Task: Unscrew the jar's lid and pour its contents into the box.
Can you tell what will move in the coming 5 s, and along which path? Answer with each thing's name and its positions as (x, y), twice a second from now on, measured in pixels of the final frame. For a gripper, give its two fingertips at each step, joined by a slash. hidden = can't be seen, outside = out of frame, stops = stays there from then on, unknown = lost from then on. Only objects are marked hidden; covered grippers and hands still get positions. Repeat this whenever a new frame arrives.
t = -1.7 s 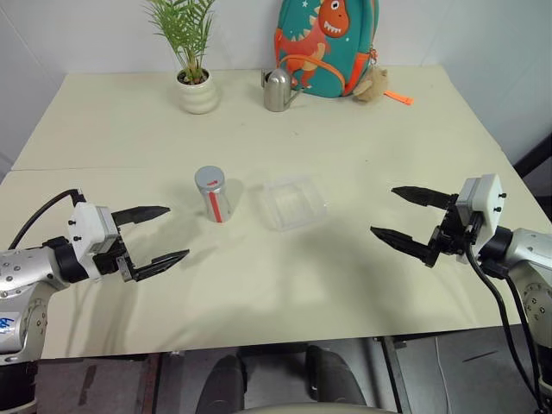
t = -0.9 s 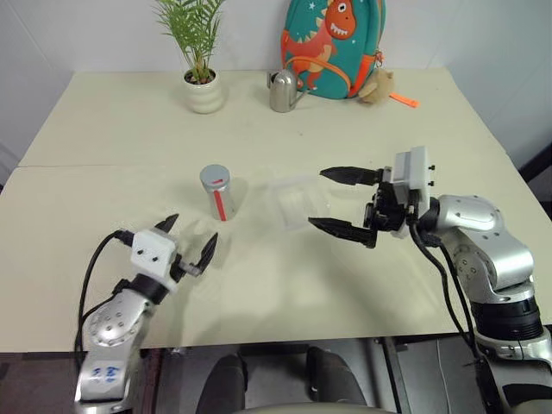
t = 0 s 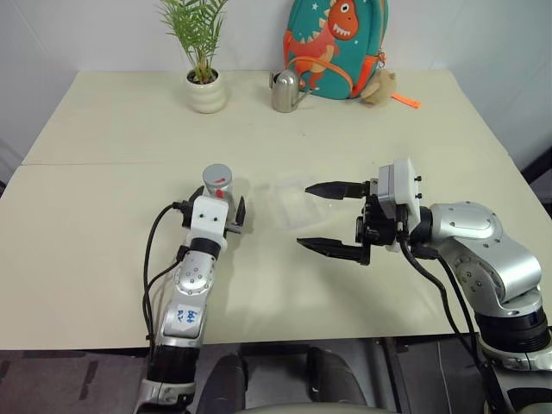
silver jar with red stripe: (216, 197) (228, 192) (240, 187) (254, 185) (256, 184) (261, 195) (257, 200) (251, 190) stops
gray lid with red mark: (212, 177) (224, 171) (236, 166) (250, 163) (253, 162) (259, 174) (254, 179) (249, 170) (254, 169) (254, 168) (251, 166)
left gripper: (205, 185)/(242, 196) (217, 179)/(251, 191) (229, 172)/(259, 186) (242, 169)/(270, 187) (244, 168)/(272, 189) (254, 179)/(279, 202) (252, 182)/(275, 211) (245, 174)/(269, 199) (250, 174)/(274, 197) stops
right gripper: (304, 190)/(296, 240) (285, 174)/(272, 221) (265, 159)/(249, 203) (260, 141)/(238, 179) (257, 140)/(237, 171) (253, 154)/(246, 186) (251, 150)/(255, 190) (252, 130)/(247, 177) (244, 132)/(230, 176) (251, 131)/(237, 174) (262, 127)/(251, 170)

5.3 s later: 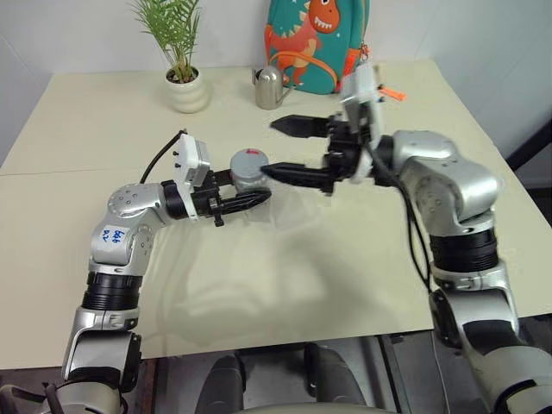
silver jar with red stripe: (253, 188) (256, 189) (255, 189) (254, 190) (254, 189) (253, 188) (227, 182) (233, 180) (244, 165) (272, 147) (297, 139)
gray lid with red mark: (249, 165) (253, 166) (251, 165) (250, 167) (250, 160) (252, 122) (406, 167) (398, 218) stops
left gripper: (247, 173)/(272, 193) (250, 174)/(275, 195) (249, 173)/(273, 194) (248, 175)/(273, 196) (247, 175)/(272, 196) (246, 173)/(271, 193) (222, 169)/(247, 186) (228, 168)/(252, 185) (241, 152)/(261, 172) (270, 134)/(291, 151) (301, 138)/(317, 135)
right gripper: (269, 124)/(260, 168) (244, 137)/(229, 178) (270, 138)/(259, 177) (273, 136)/(267, 179) (249, 140)/(239, 178) (250, 109)/(237, 132) (411, 159)/(390, 167) (412, 193)/(384, 203) (396, 195)/(377, 223) (386, 193)/(367, 225) (386, 191)/(363, 219)

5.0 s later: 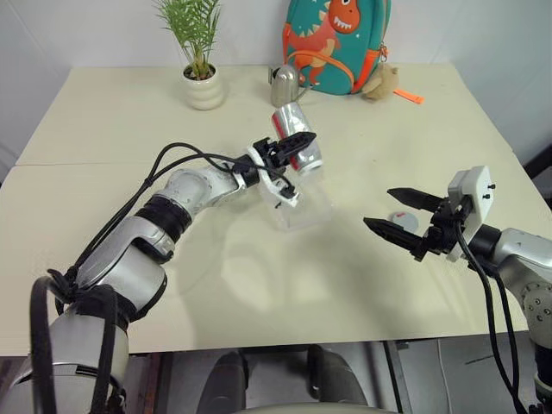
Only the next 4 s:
silver jar with red stripe: (297, 139) (292, 139) (267, 135) (179, 157) (126, 183) (120, 199) stops
left gripper: (301, 138)/(317, 135) (298, 140)/(312, 138) (265, 140)/(281, 121) (167, 154)/(193, 148) (108, 177)/(142, 172) (102, 200)/(139, 199) (97, 216)/(136, 231) (133, 214)/(161, 248) (200, 195)/(217, 237)
right gripper: (386, 191)/(363, 219) (383, 185)/(359, 213) (382, 185)/(359, 213) (368, 180)/(348, 212) (354, 180)/(338, 215) (348, 178)/(333, 214) (350, 180)/(335, 217) (365, 181)/(350, 218) (384, 175)/(367, 211)

